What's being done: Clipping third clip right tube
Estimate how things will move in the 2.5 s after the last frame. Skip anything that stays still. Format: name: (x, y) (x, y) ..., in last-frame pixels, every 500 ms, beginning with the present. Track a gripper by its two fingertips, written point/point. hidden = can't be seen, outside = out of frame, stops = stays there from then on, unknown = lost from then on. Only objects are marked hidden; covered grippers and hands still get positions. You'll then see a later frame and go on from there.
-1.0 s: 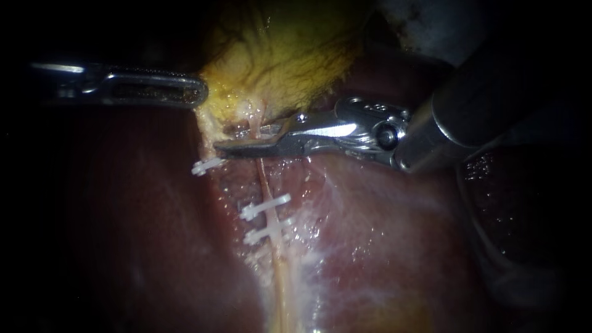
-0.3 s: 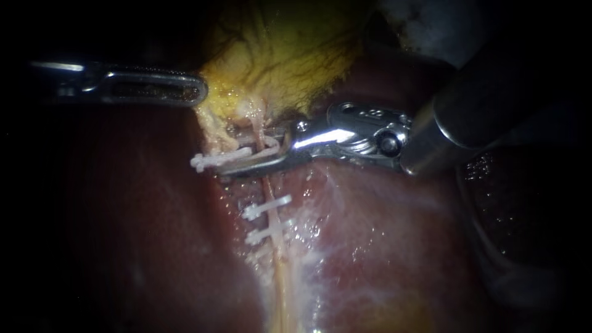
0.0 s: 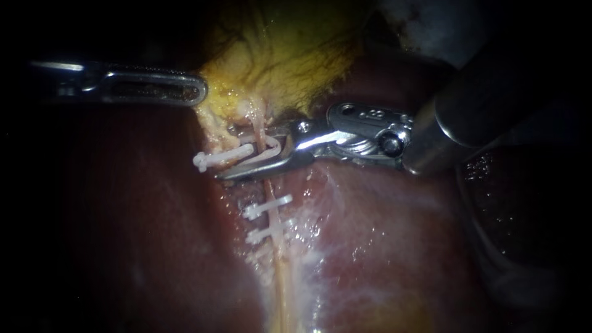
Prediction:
white surgical clip: (253, 150) (261, 157) (261, 173) (252, 159) (248, 151) (241, 147)
closed white surgical clip: (223, 157) (224, 154) (219, 153) (214, 144) stops
right gripper: (216, 177)/(228, 130) (229, 182)/(236, 144) (237, 198)/(229, 164) (227, 180)/(220, 149) (223, 168)/(216, 144) (213, 156)/(210, 147)

